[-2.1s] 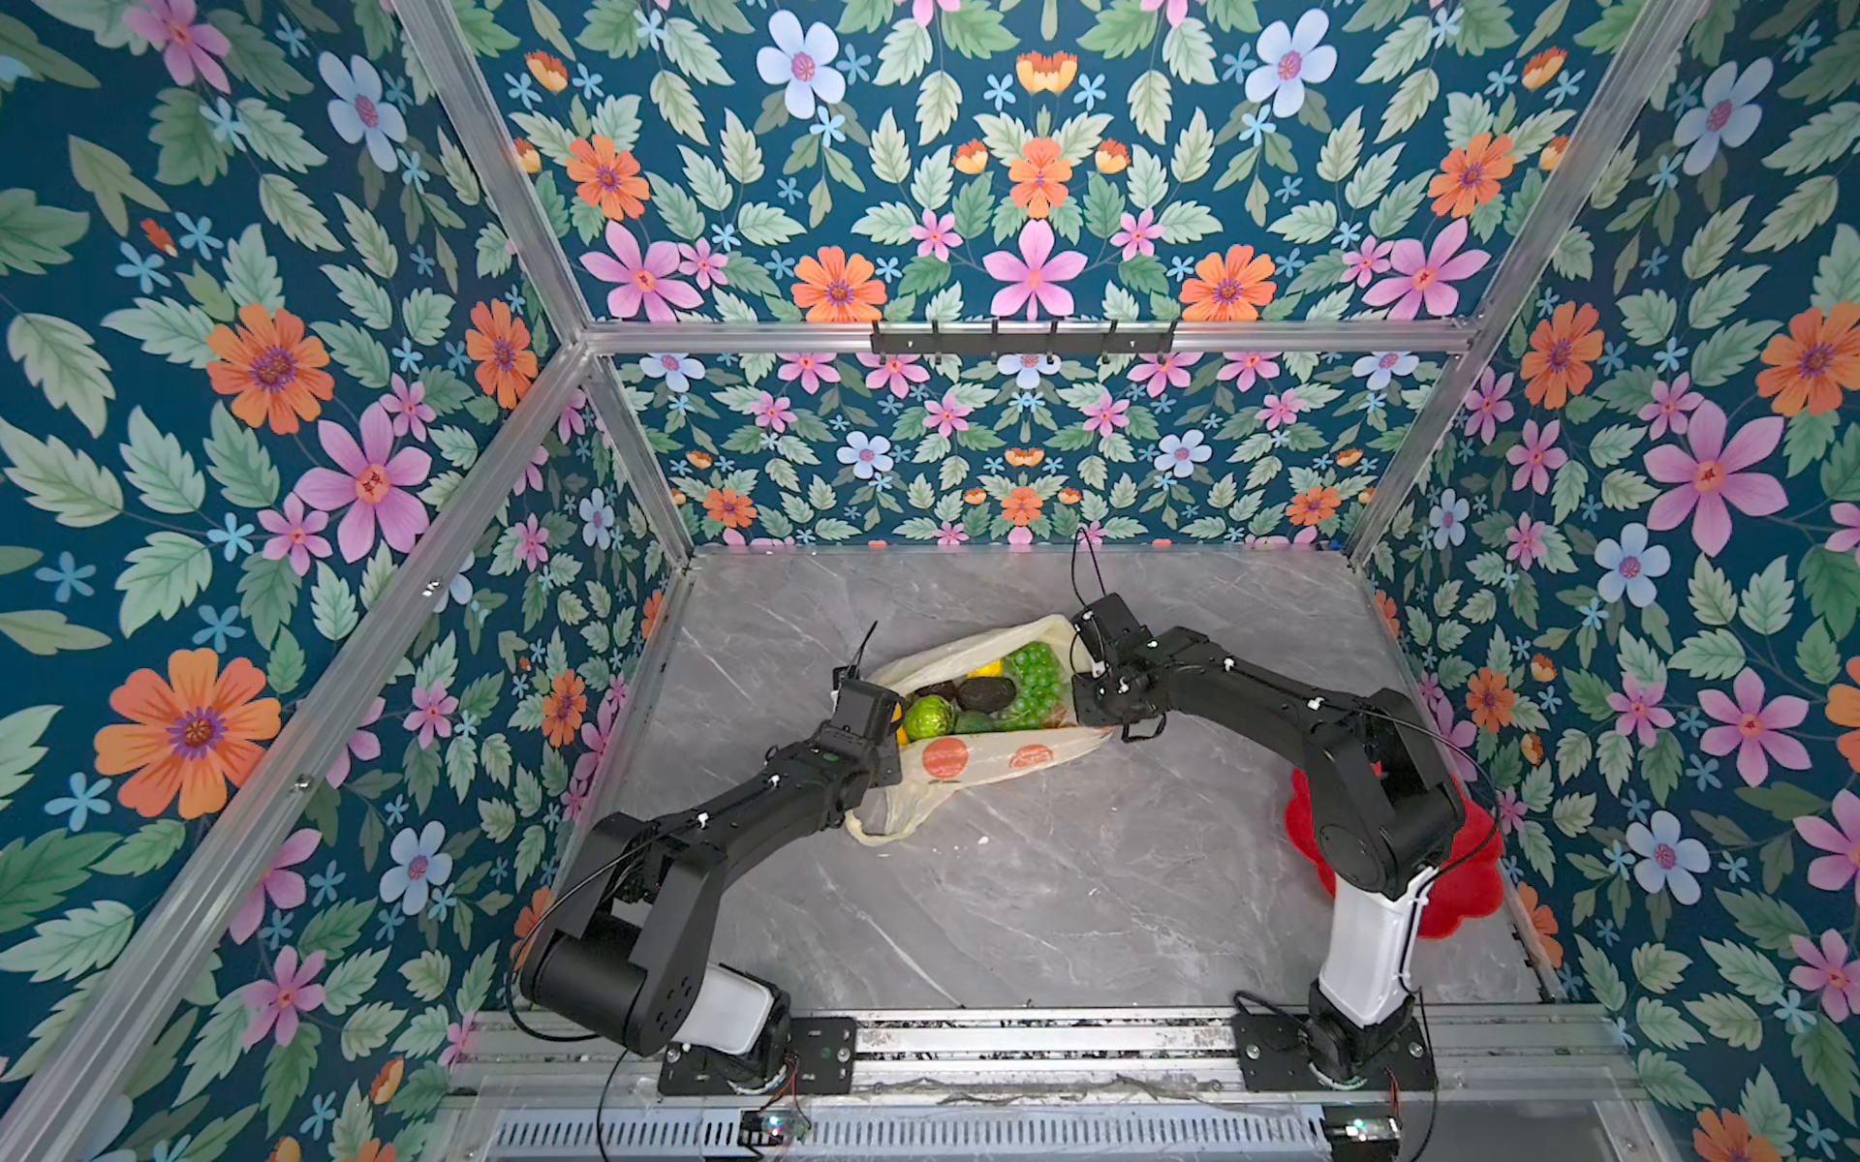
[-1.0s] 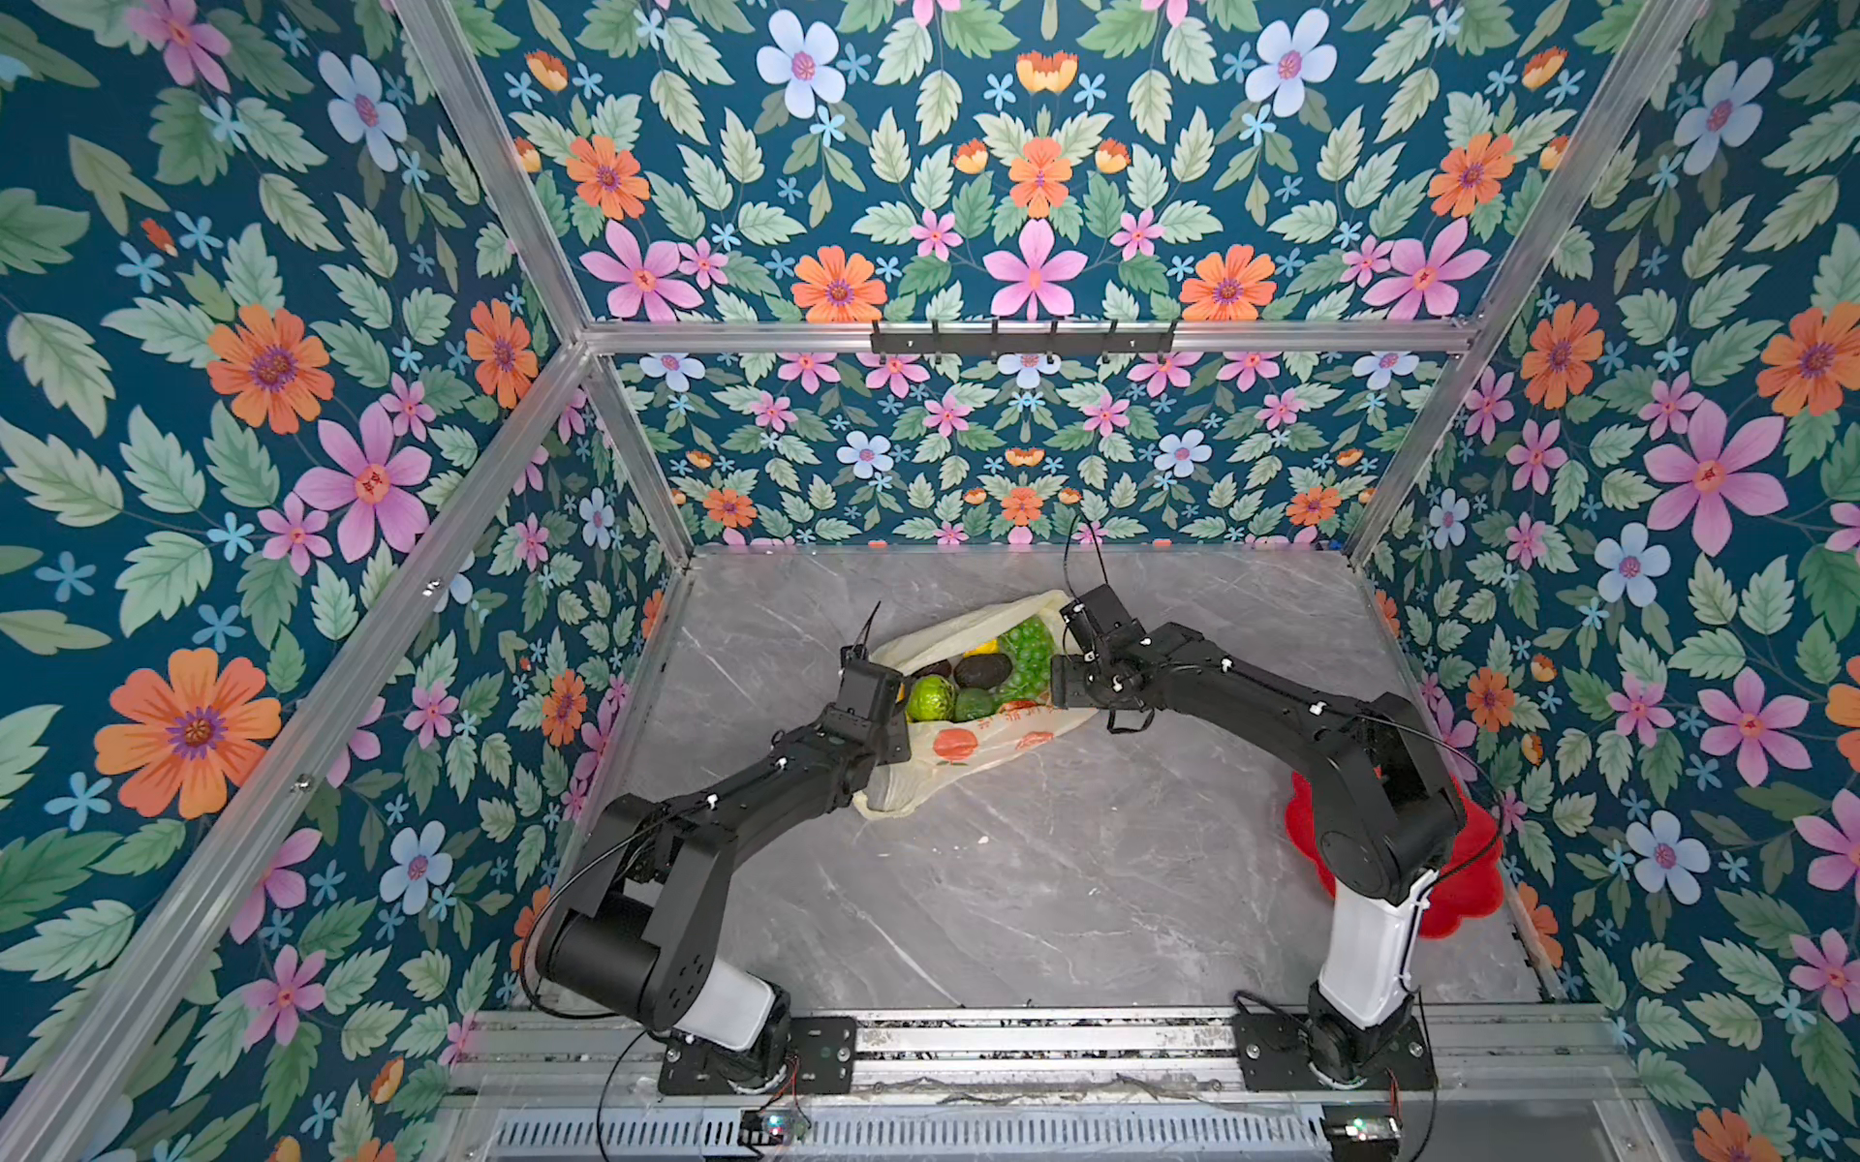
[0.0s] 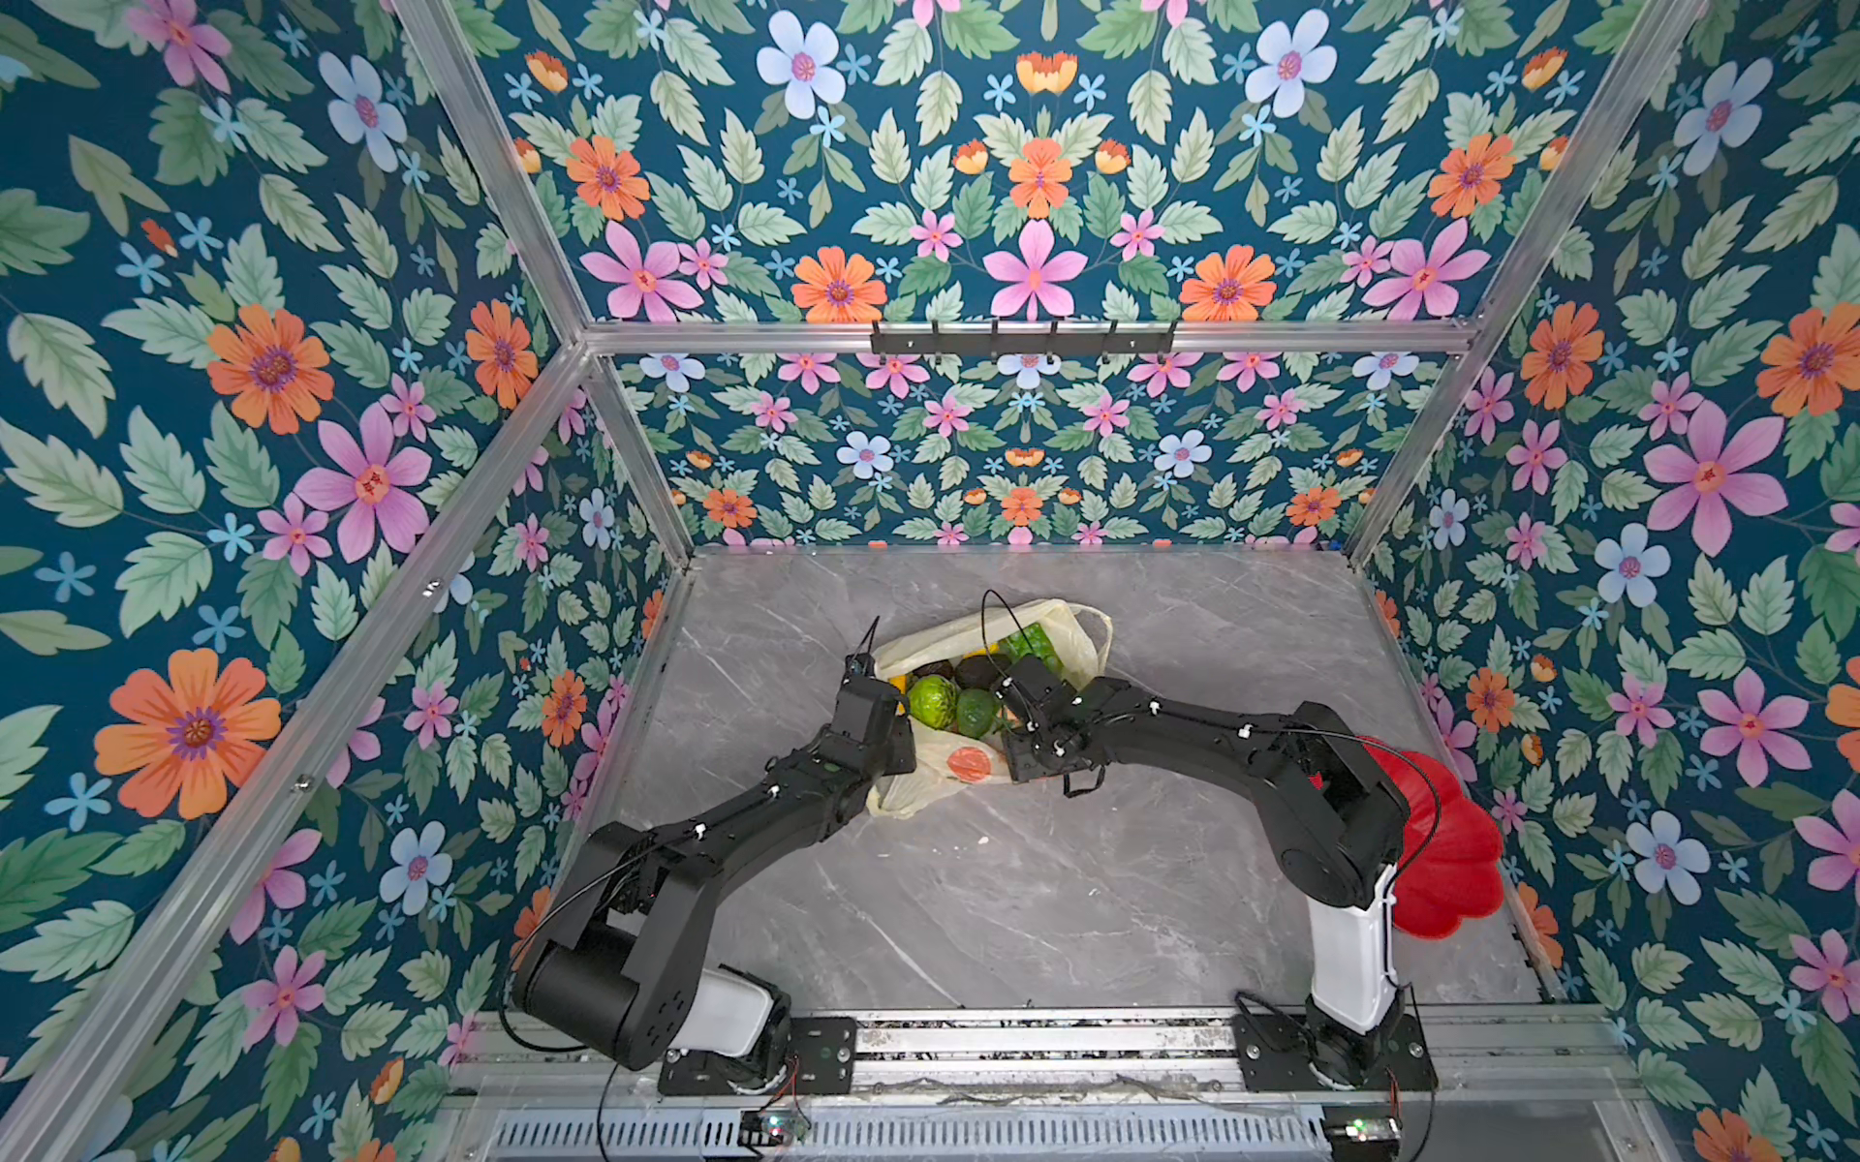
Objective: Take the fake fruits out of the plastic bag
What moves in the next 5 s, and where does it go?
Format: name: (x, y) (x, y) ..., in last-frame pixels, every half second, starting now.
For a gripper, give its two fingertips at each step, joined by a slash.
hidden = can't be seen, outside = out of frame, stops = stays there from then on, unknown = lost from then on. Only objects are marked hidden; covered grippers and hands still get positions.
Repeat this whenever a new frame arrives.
red flower-shaped bowl: (1395, 834) (1395, 834) (1395, 834) (1395, 834) (1389, 837) (1398, 840) (1333, 850) (1268, 861) (1236, 861) stops
robot's left gripper: (882, 731)/(895, 730) (855, 741)/(857, 740) (879, 730)/(881, 730) stops
robot's right gripper: (1018, 760)/(1064, 749) (997, 748)/(1042, 737) (1019, 749)/(1073, 736) (1164, 748)/(1230, 753) (1255, 794)/(1320, 827) (1241, 812)/(1305, 842) (1199, 827)/(1263, 847) (1104, 857)/(1168, 860) (1096, 819)/(1164, 823) (1245, 728)/(1308, 760) (1233, 744)/(1292, 772)

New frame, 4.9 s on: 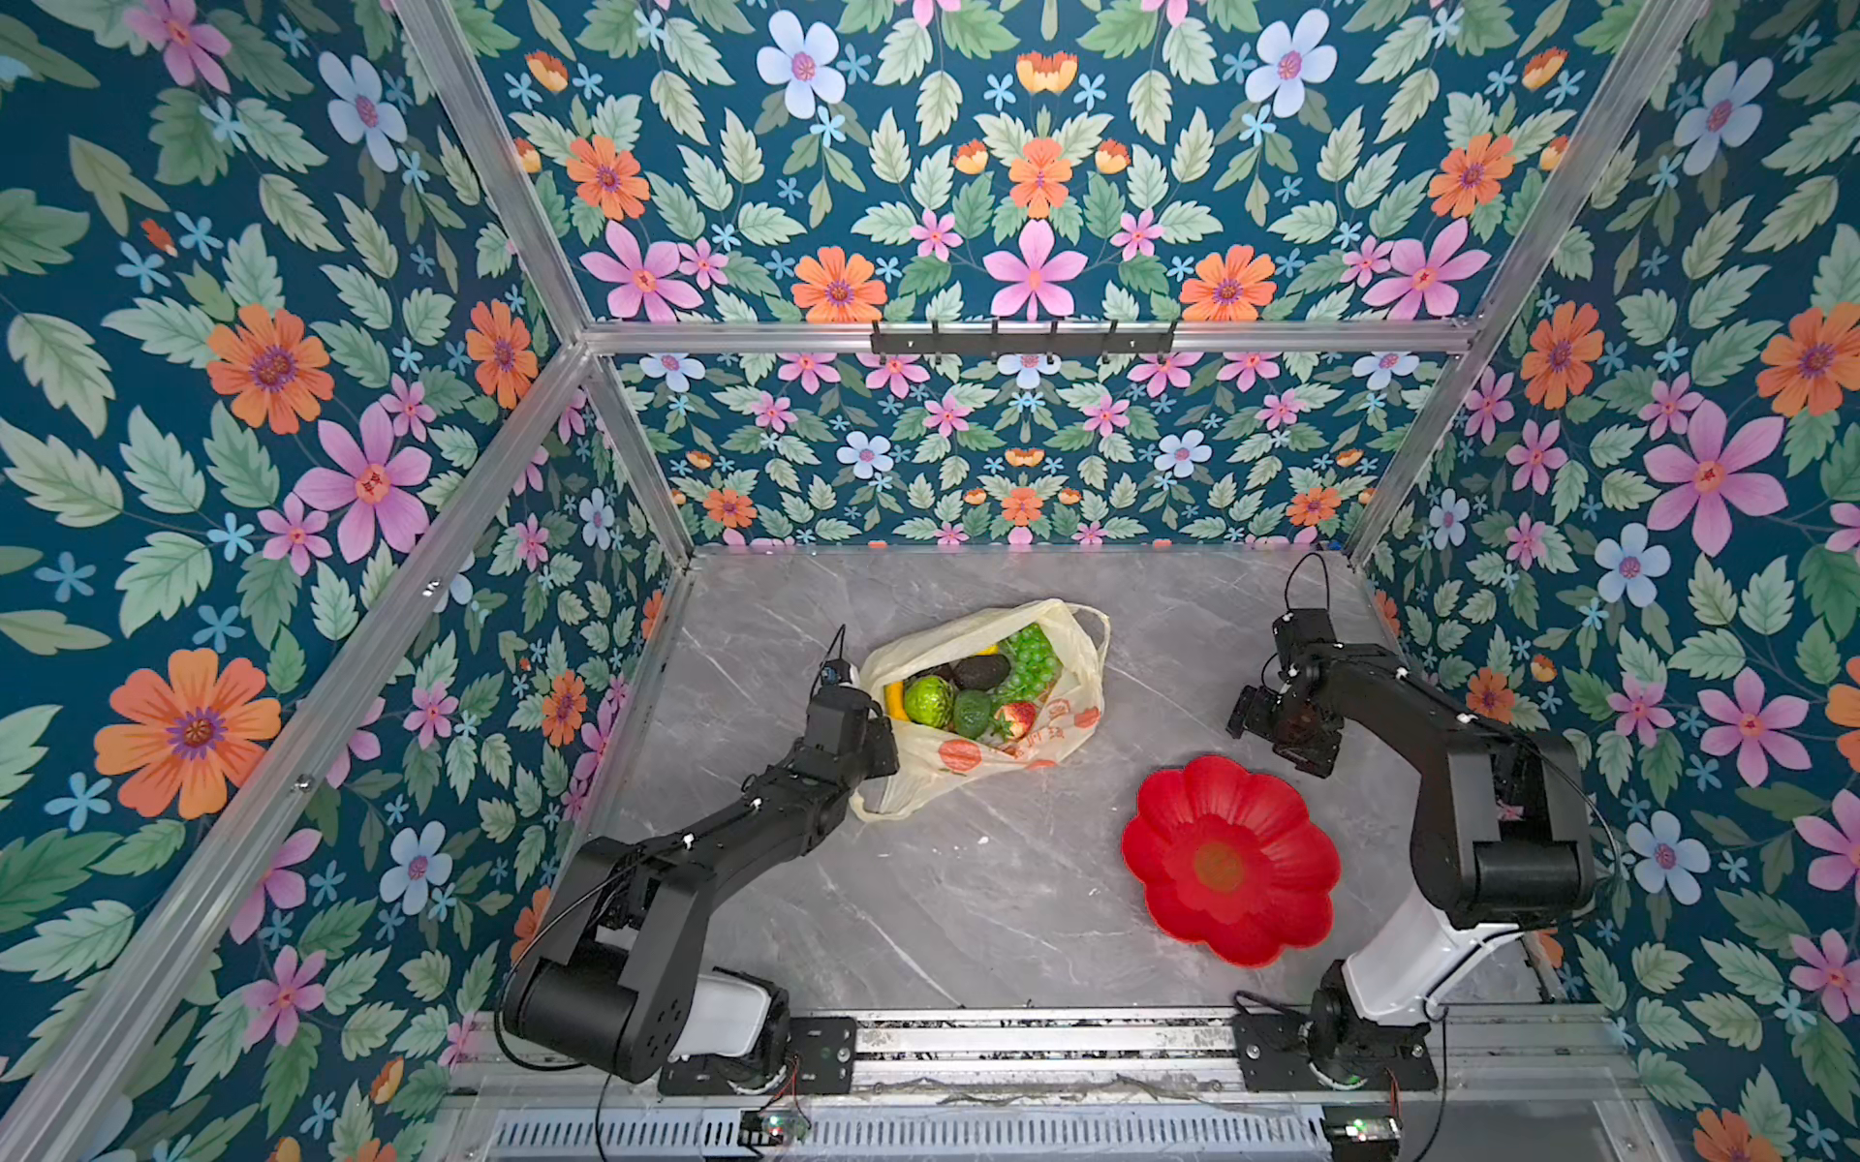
cream plastic bag: (979, 706) (979, 706) (979, 706) (979, 706) (987, 707) (1025, 713) (1035, 726) stops
bumpy light green fruit: (927, 700) (927, 700) (927, 700) (927, 700) (935, 700) (975, 700) (988, 709) stops
dark green round fruit: (971, 712) (971, 712) (971, 712) (971, 712) (977, 714) (1011, 724) (1023, 732) stops
black avocado: (979, 671) (979, 671) (979, 671) (979, 671) (988, 673) (1032, 685) (1046, 694) (1046, 694) hidden hidden hidden
green grape bunch: (1026, 659) (1026, 659) (1026, 659) (1026, 659) (1035, 664) (1078, 688) (1093, 700) (1093, 700) hidden hidden hidden
red strawberry: (1011, 718) (1011, 718) (1011, 718) (1011, 718) (1018, 721) (1052, 741) (1064, 752) stops
orange-yellow fruit: (895, 700) (895, 700) (895, 700) (895, 700) (904, 698) (950, 688) (956, 709) stops
robot's left gripper: (874, 731)/(875, 731) (874, 731)/(876, 731) (877, 733)/(878, 733) (879, 732)/(881, 732) (883, 736)/(884, 735) (940, 717)/(941, 717) (925, 735)/(926, 735) stops
robot's right gripper: (1238, 736)/(1297, 764) (1214, 771)/(1275, 793) (1198, 736)/(1261, 752) (1082, 682)/(1131, 682) (1097, 686)/(1101, 686) (1154, 722)/(1156, 722) (1147, 735)/(1164, 736) (1093, 717)/(1132, 712) (995, 714)/(1033, 719) (967, 701)/(1010, 716) (967, 694)/(1012, 714)

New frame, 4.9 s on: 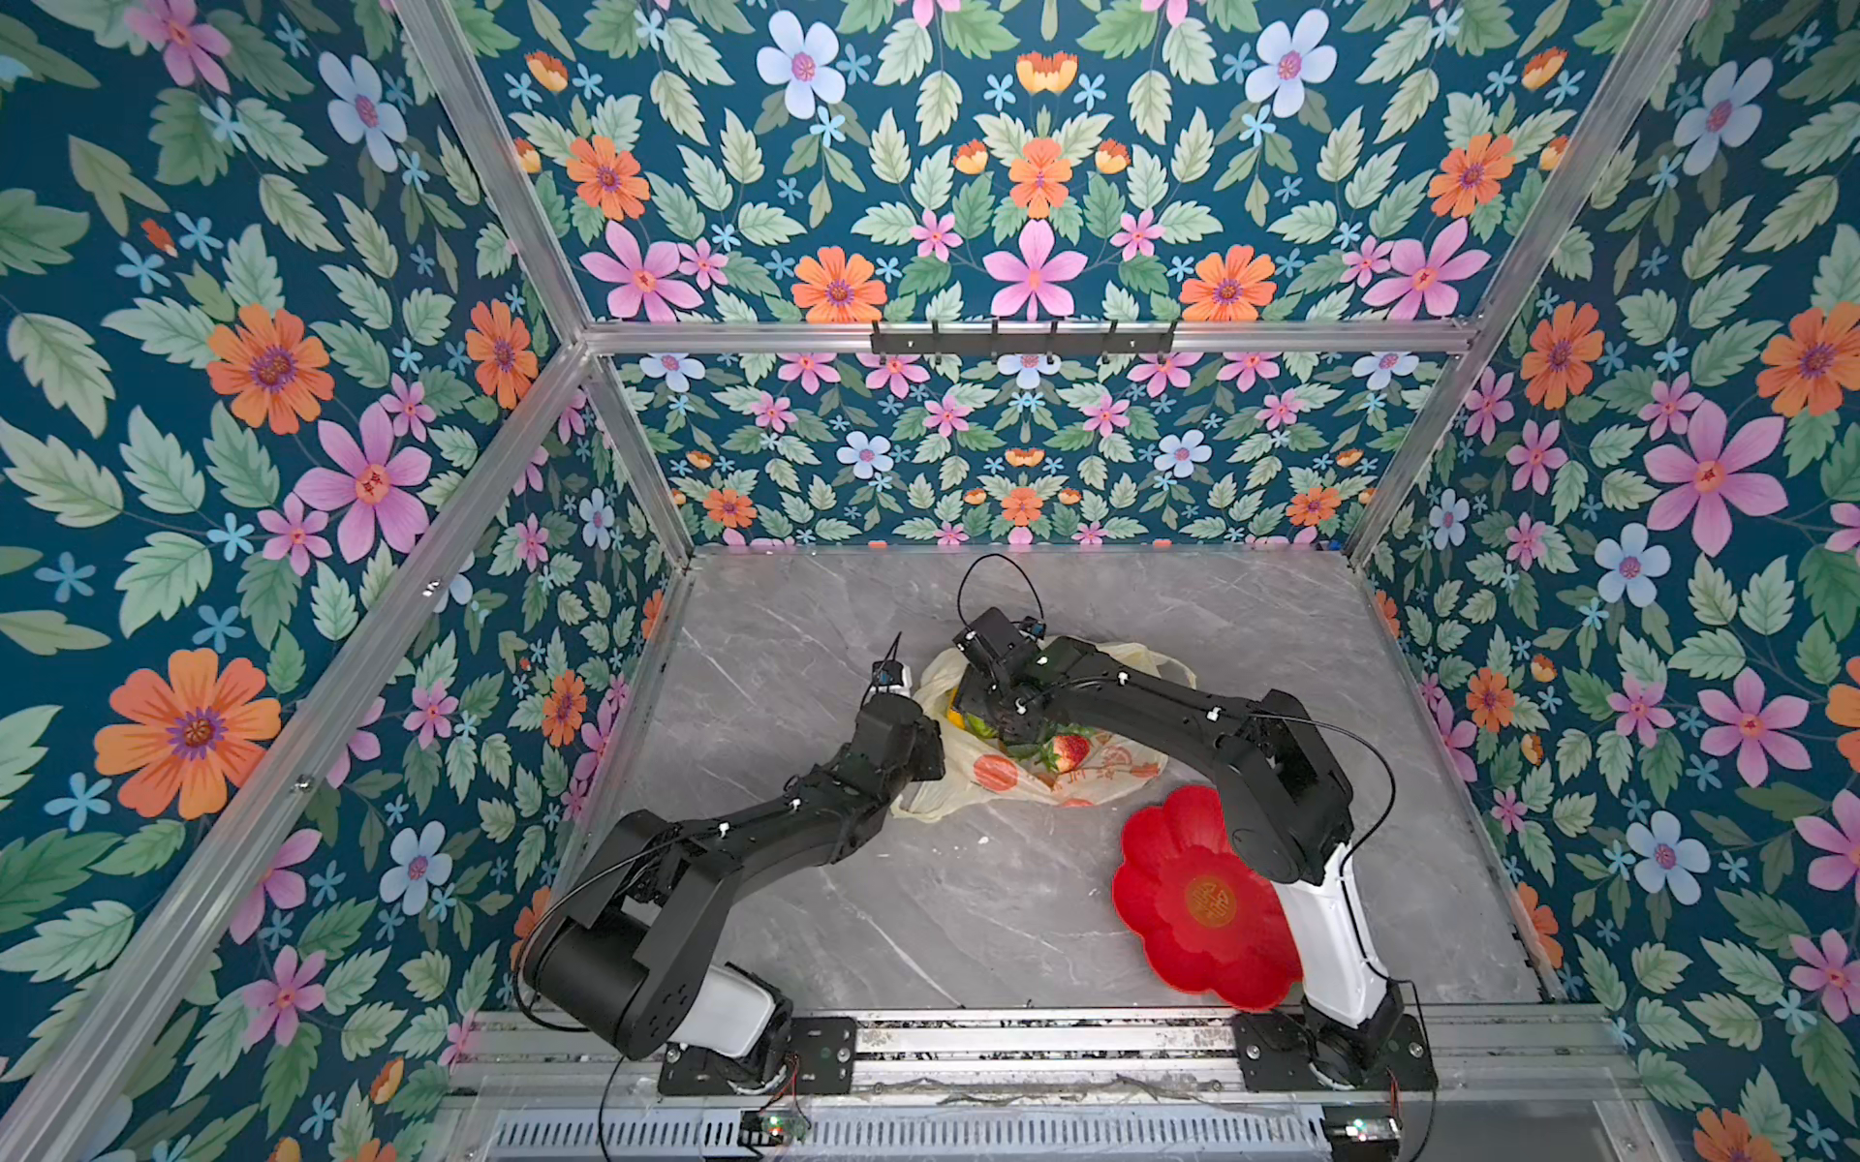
red flower-shaped bowl: (1221, 892) (1221, 892) (1221, 892) (1221, 892) (1220, 892) (1220, 892) (1219, 892) (1216, 891) (1191, 877) stops
bumpy light green fruit: (985, 712) (985, 710) (985, 709) (990, 712) (1023, 718) (1069, 763) (1114, 809) (1155, 849) (1134, 823) (1146, 835) (1151, 844)
robot's right gripper: (966, 697)/(1012, 716) (972, 691)/(1016, 710) (968, 691)/(1017, 711) (973, 692)/(1016, 709) (1010, 691)/(1047, 714) (1106, 756)/(1139, 782) (1157, 827)/(1185, 857) (1147, 828)/(1172, 859) (1125, 799)/(1147, 828) (1136, 811)/(1161, 845) (1143, 820)/(1172, 860)

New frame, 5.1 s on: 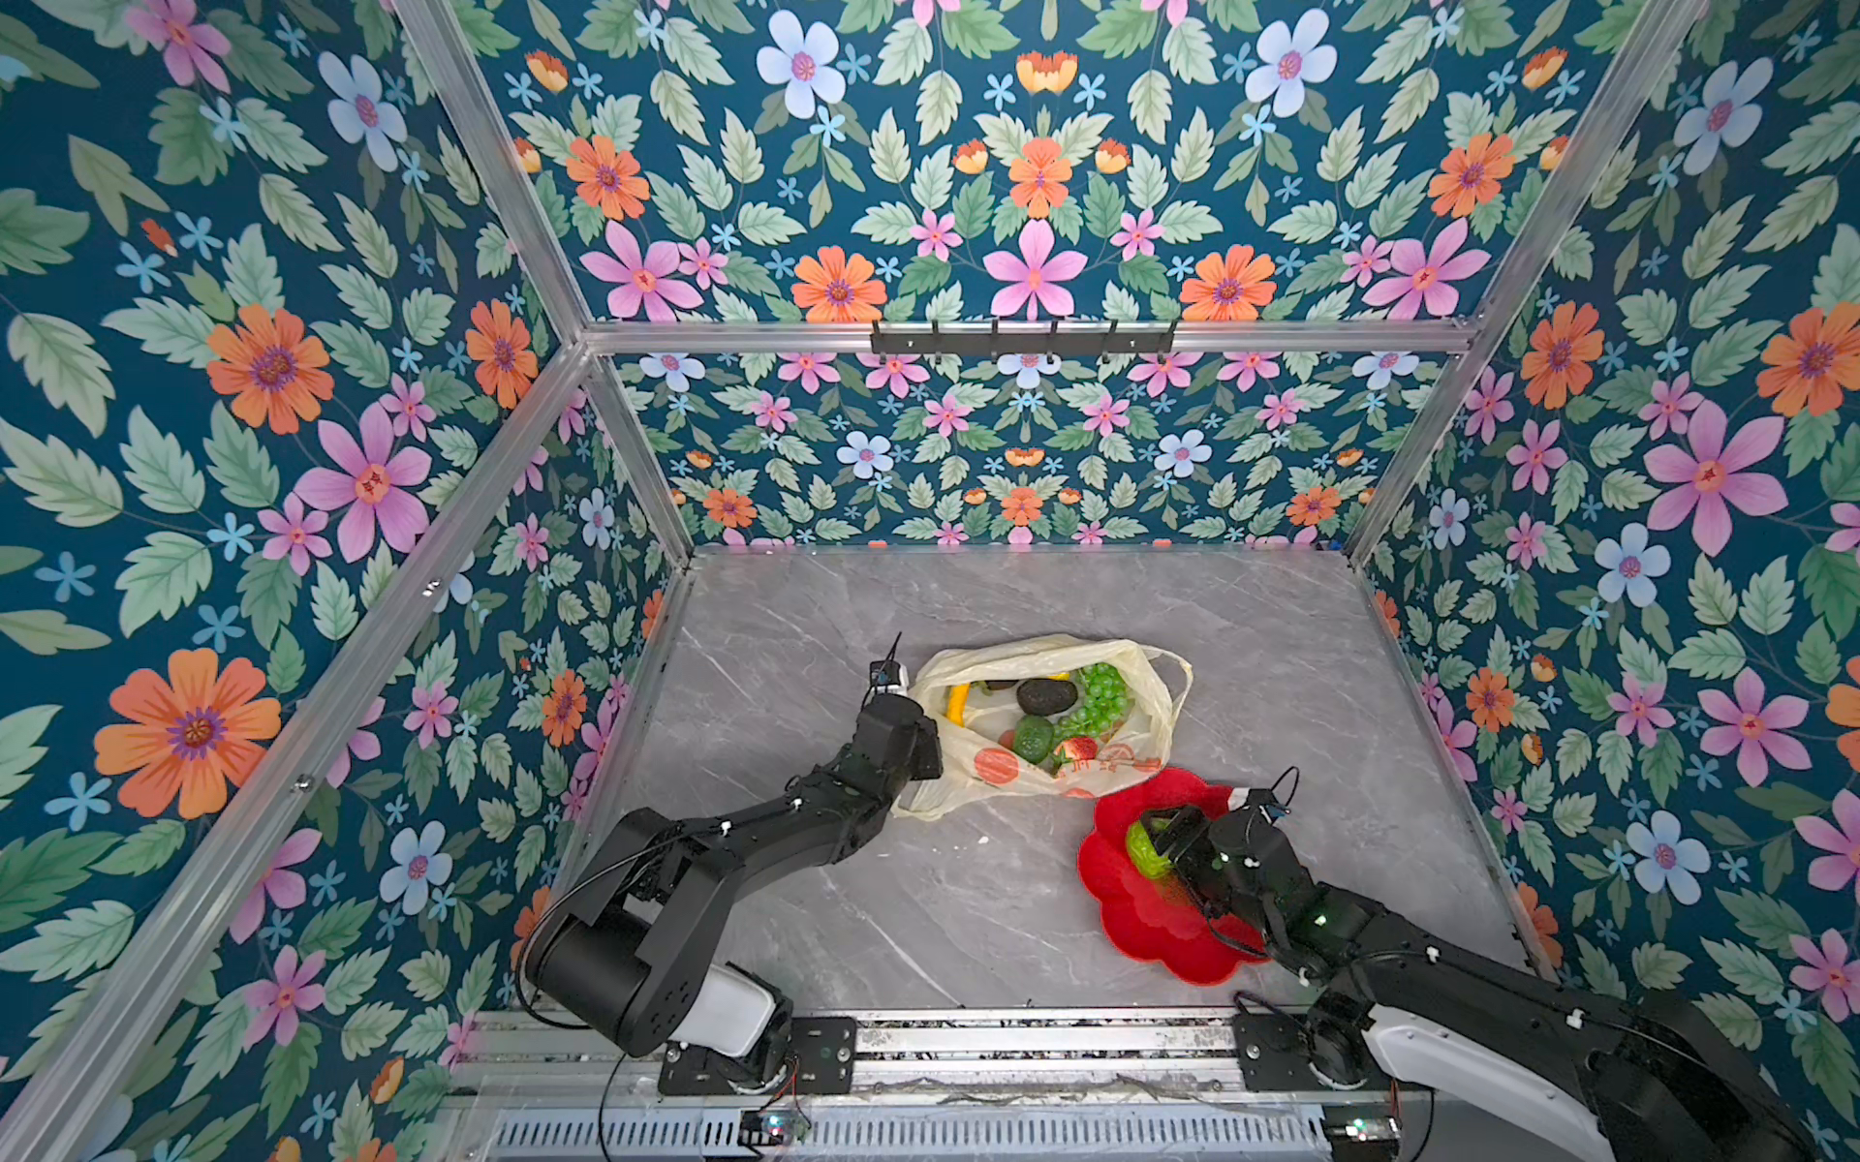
dark green round fruit: (1032, 741) (1032, 741) (1032, 741) (1032, 741) (1032, 741) (1032, 741) (1032, 741) (1065, 746) (1130, 775) (1195, 805) (1202, 827)
robot's right gripper: (1143, 820)/(1173, 861) (1155, 811)/(1196, 858) (1117, 749)/(1171, 770) (1021, 710)/(1062, 709) (1012, 727)/(1054, 726) (1008, 736)/(1050, 735) (1007, 734)/(1043, 732) (1017, 721)/(1050, 719) (1106, 743)/(1142, 742) (1178, 798)/(1216, 802) (1192, 826)/(1230, 832)

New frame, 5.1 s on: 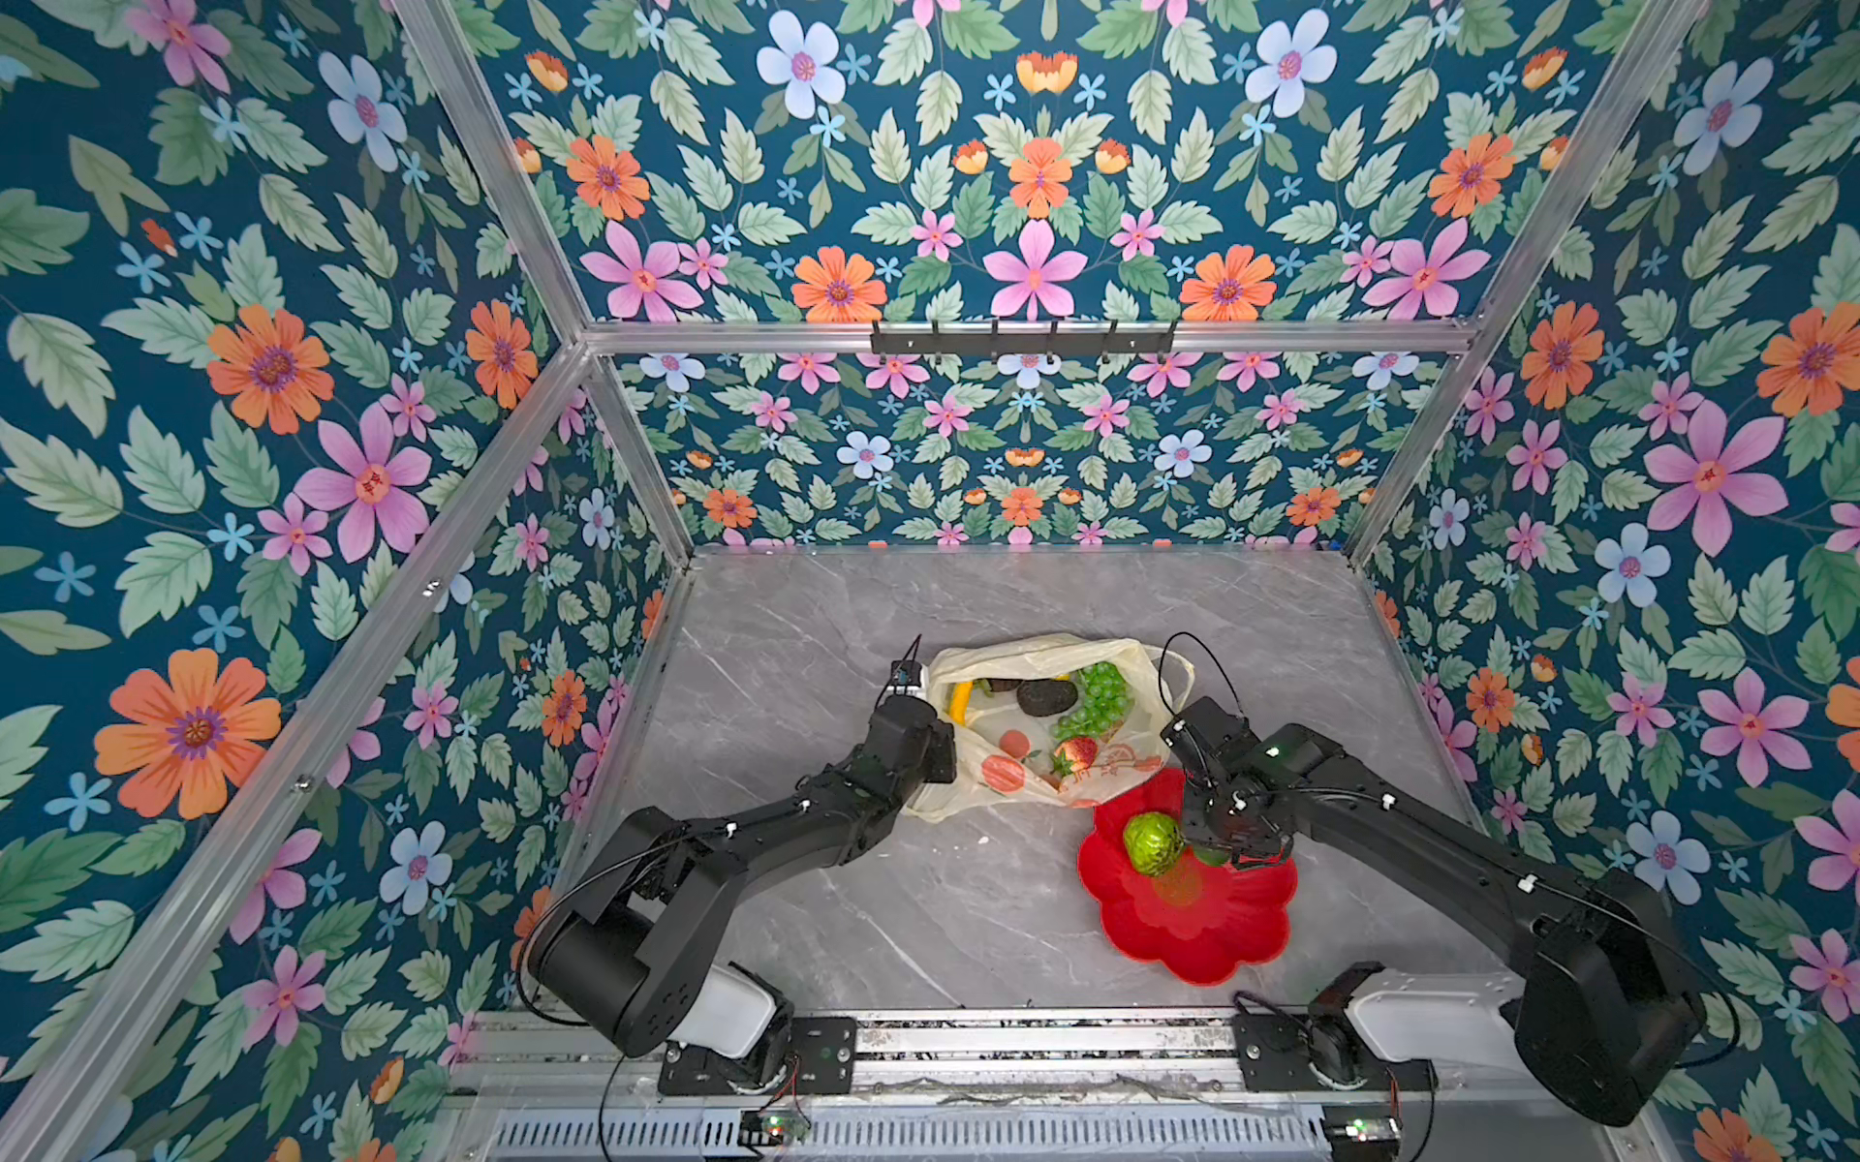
robot's right gripper: (1193, 830)/(1231, 837) (1182, 837)/(1219, 844) (1169, 830)/(1208, 837) (1167, 827)/(1213, 835) (1175, 818)/(1222, 826) (1162, 785)/(1208, 789) (1076, 740)/(1115, 709) (1047, 736)/(1070, 699) (1044, 717)/(1060, 679) (1045, 717)/(1057, 682) (1043, 722)/(1051, 696)

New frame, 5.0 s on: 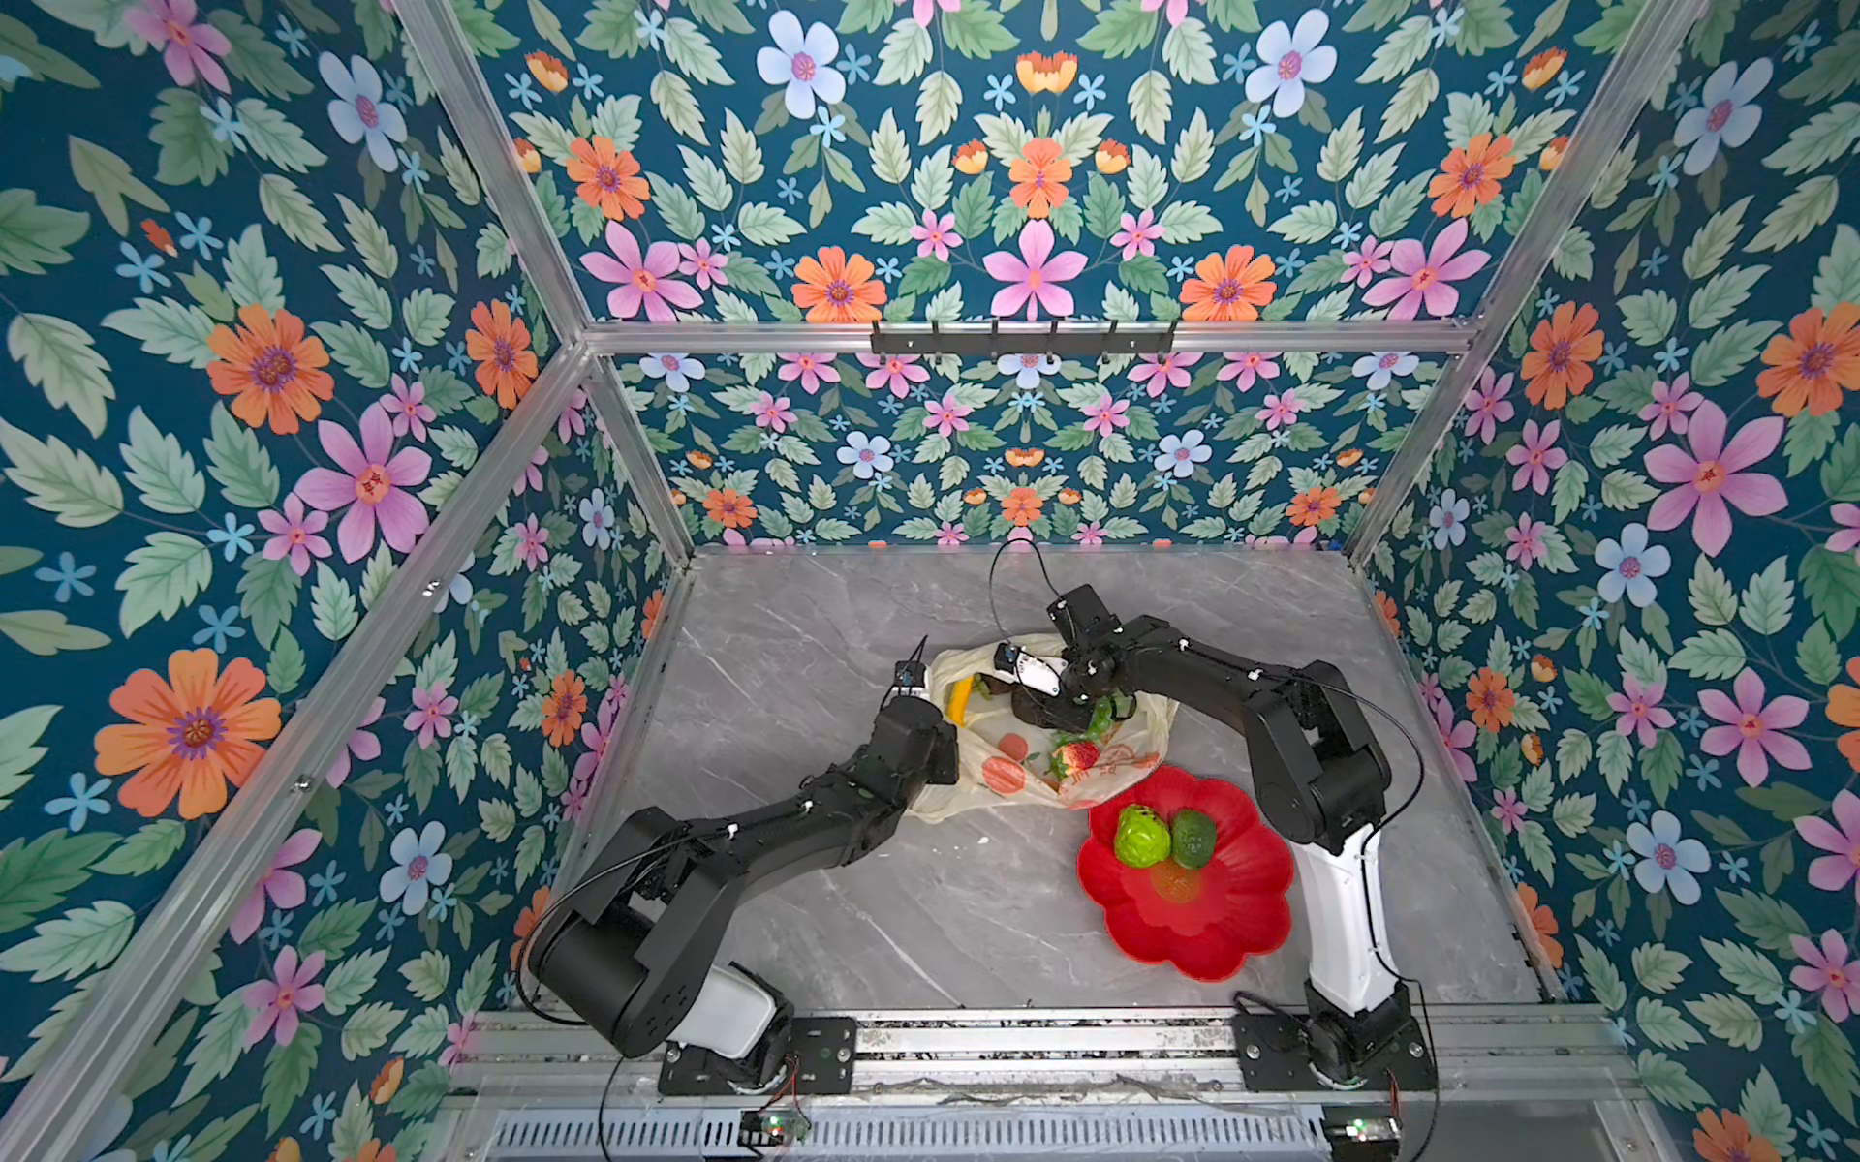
black avocado: (1040, 703) (1047, 703) (1060, 729) (1079, 792) (1104, 862) (1130, 886) (1146, 901) stops
robot's right gripper: (1043, 722)/(1051, 696) (1049, 719)/(1057, 694) (1066, 738)/(1080, 712) (1069, 827)/(1088, 801) (1103, 883)/(1127, 860) (1129, 907)/(1156, 889) (1130, 909)/(1160, 894) (1135, 910)/(1168, 897) (1133, 901)/(1175, 889) (1126, 897)/(1168, 885) (1120, 877)/(1164, 864)

